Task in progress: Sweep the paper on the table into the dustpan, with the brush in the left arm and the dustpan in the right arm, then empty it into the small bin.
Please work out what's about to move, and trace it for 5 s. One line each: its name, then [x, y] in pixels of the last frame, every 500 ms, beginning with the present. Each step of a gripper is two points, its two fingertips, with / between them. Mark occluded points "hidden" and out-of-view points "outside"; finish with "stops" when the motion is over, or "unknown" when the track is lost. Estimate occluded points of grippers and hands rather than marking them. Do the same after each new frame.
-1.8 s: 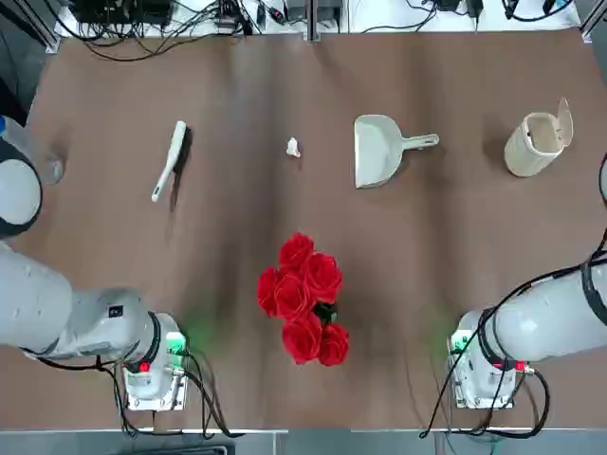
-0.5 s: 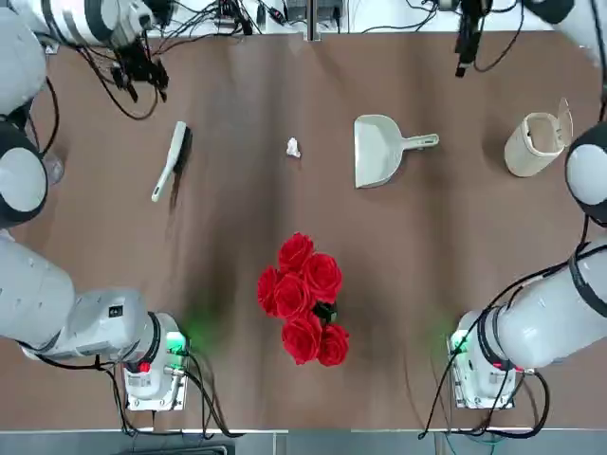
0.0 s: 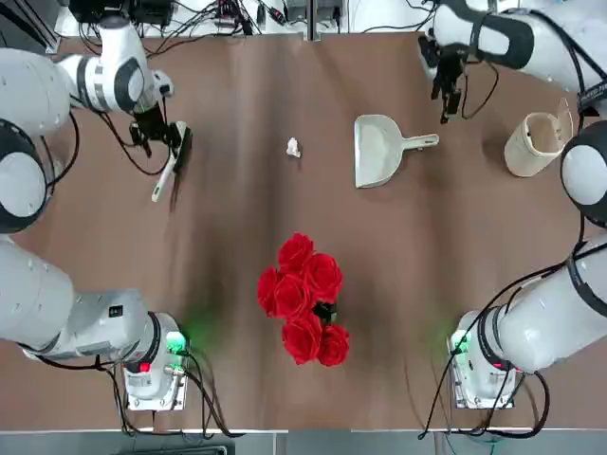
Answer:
white hand brush with black bristles: [175, 157] [175, 157] [175, 157] [171, 157] [172, 145] [183, 132] [211, 122] [241, 117] [260, 144] [276, 156] [300, 165]
pale green dustpan: [383, 150] [383, 150] [383, 150] [383, 150] [383, 150] [383, 152] [382, 158] [373, 161] [352, 164] [343, 162] [335, 159]
left gripper: [150, 156]/[176, 155] [154, 182]/[174, 182] [154, 190]/[171, 190] [157, 190]/[166, 190] [159, 178]/[166, 178] [170, 164]/[178, 164] [197, 154]/[206, 154] [229, 150]/[237, 150] [249, 173]/[257, 173] [264, 187]/[273, 187] [286, 197]/[295, 197]
right gripper: [444, 122]/[434, 99] [437, 137]/[430, 116] [429, 149]/[426, 131] [425, 151]/[424, 139] [424, 152]/[423, 140] [422, 152]/[421, 140] [419, 152]/[417, 140] [407, 155]/[405, 143] [390, 162]/[390, 151] [379, 164]/[380, 152] [370, 165]/[371, 153]

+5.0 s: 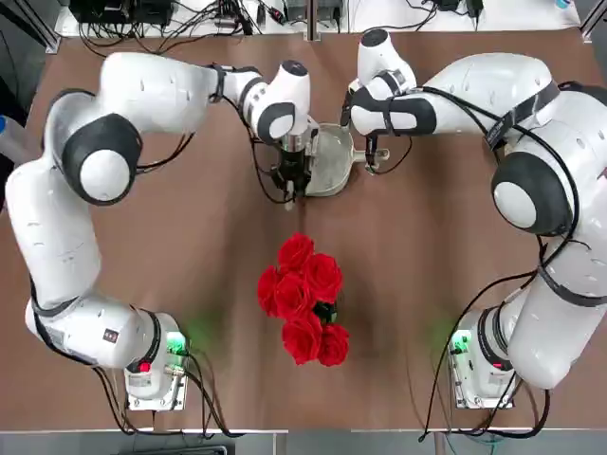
white hand brush with black bristles: [300, 165] [317, 160] [299, 136] [270, 102] [214, 83] [175, 96] [183, 129] [184, 134] [184, 137] [186, 142] [189, 146]
pale green dustpan: [335, 159] [333, 159] [340, 148] [349, 133] [349, 112] [352, 100] [375, 72] [399, 54] [423, 46] [451, 48] [476, 49]
crumpled white paper: hidden [334, 148] [336, 136] [340, 120] [343, 100] [347, 86] [376, 59] hidden hidden hidden hidden
left gripper: [286, 197]/[295, 197] [305, 192]/[313, 192] [288, 168]/[297, 168] [262, 136]/[270, 136] [207, 120]/[216, 120] [166, 130]/[175, 130] [169, 161]/[177, 161] [169, 166]/[178, 166] [168, 169]/[177, 169] [167, 172]/[180, 172] [165, 170]/[183, 169]
right gripper: [370, 165]/[371, 153] [368, 166]/[369, 153] [376, 155]/[377, 144] [385, 141]/[387, 130] [385, 129]/[388, 119] [387, 121]/[391, 111] [401, 101]/[406, 93] [413, 78]/[422, 77] [420, 65]/[430, 69] [433, 57]/[441, 64] [445, 50]/[451, 59]

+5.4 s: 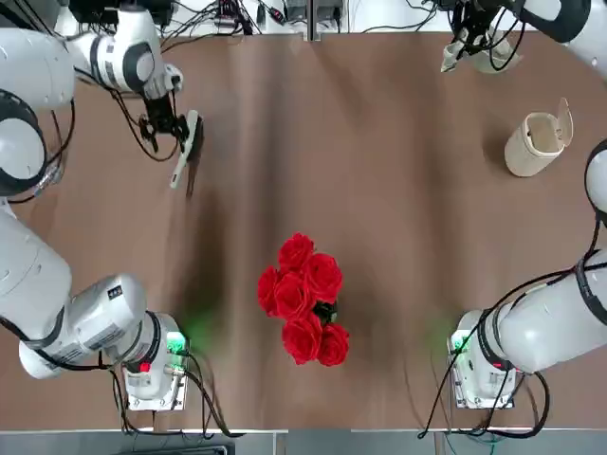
pale green dustpan: [486, 47] [489, 58] [500, 64] [504, 71] [506, 78] [509, 82] [512, 87] [516, 94] [520, 99] stops
left gripper: [156, 152]/[183, 151] [129, 81]/[159, 77] outside outside outside outside outside outside outside outside outside
right gripper: [452, 46]/[458, 58] [456, 53]/[461, 65] [471, 56]/[477, 68] [479, 61]/[484, 74] [486, 67]/[490, 82] [493, 76]/[497, 91] [498, 83]/[503, 97] [502, 91]/[508, 106] [506, 97]/[513, 112] stops

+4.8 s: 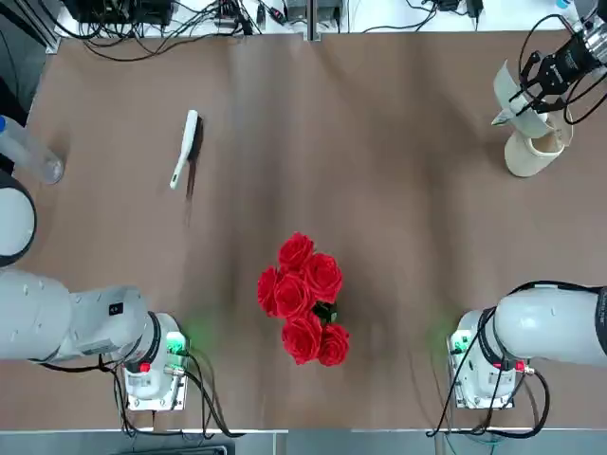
pale green dustpan: [521, 102] [521, 101] [526, 95] [528, 90] [530, 88] [533, 91] [535, 97] [537, 104] [537, 107] [534, 105] [524, 95]
right gripper: [509, 100]/[517, 115] [514, 98]/[521, 112] [524, 93]/[530, 108] [529, 89]/[535, 106] [534, 88]/[539, 105] [538, 91]/[543, 108] [540, 93]/[544, 110] [542, 96]/[546, 113] [541, 96]/[545, 113] [538, 91]/[542, 108] [527, 86]/[533, 100]

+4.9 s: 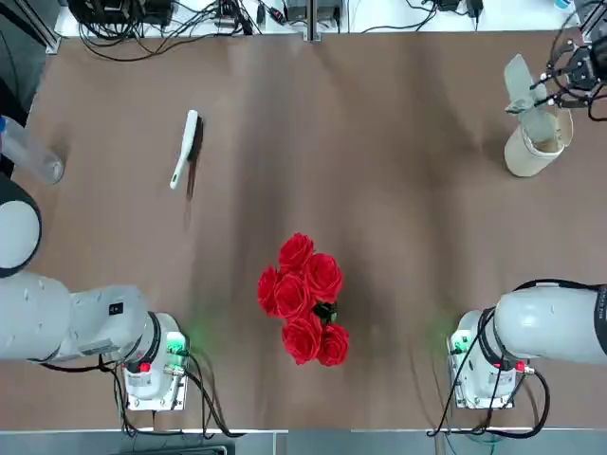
pale green dustpan: [527, 100] [503, 77] [462, 81] [451, 100] [444, 116] [431, 129] [429, 137] [428, 146] [427, 151] stops
right gripper: [531, 88]/[536, 104] [507, 83]/[518, 90] [485, 98]/[493, 94] [490, 111]/[495, 101] [490, 119]/[493, 106] [475, 124]/[475, 112] [472, 131]/[472, 119] [469, 138]/[469, 126] [470, 134]/[470, 120] [476, 113]/[477, 96] [481, 92]/[484, 72]

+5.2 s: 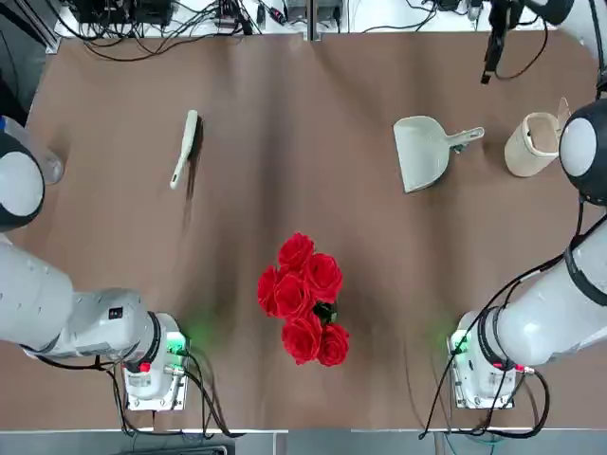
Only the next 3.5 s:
right gripper: [484, 83]/[487, 63] [489, 72]/[491, 52] [494, 61]/[495, 42] [505, 18]/[506, 9] outside outside outside [508, 18]/[506, 9]

